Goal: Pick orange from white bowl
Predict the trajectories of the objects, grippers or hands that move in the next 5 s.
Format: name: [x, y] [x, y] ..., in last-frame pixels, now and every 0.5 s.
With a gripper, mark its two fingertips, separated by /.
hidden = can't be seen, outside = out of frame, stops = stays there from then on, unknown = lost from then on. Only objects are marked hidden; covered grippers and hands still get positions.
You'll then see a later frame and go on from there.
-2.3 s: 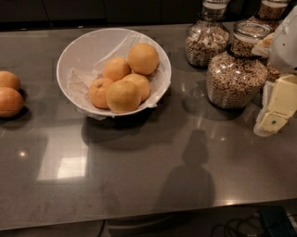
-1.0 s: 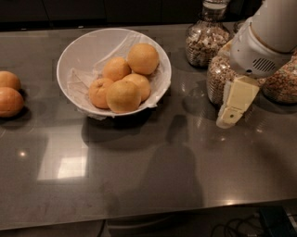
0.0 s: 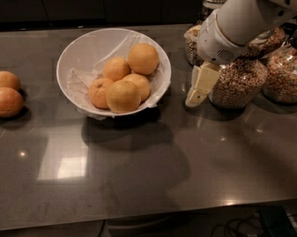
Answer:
robot gripper: [185, 36]/[190, 104] [177, 30]/[183, 98] [171, 26]/[178, 94] [165, 22]/[173, 90] [161, 19]/[169, 87] [156, 22]/[165, 82] [150, 27]/[160, 76] [146, 28]/[155, 73] [141, 27]/[153, 71] [138, 29]/[152, 71] [136, 32]/[152, 72]

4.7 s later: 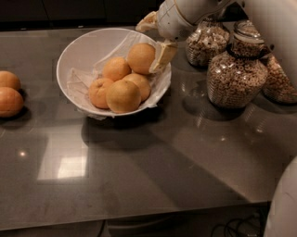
orange: [142, 59] [142, 59] [142, 59] [142, 59] [142, 59] [142, 59] [142, 59] [144, 56] [144, 48] [145, 43] [137, 44]
robot gripper: [136, 29]/[152, 71] [135, 33]/[152, 73] [134, 36]/[153, 76] [132, 40]/[152, 77] [130, 43]/[148, 76] [131, 44]/[148, 76] [131, 45]/[148, 75] [132, 43]/[148, 73] [132, 35]/[149, 65] [132, 30]/[152, 62] [124, 29]/[144, 63]

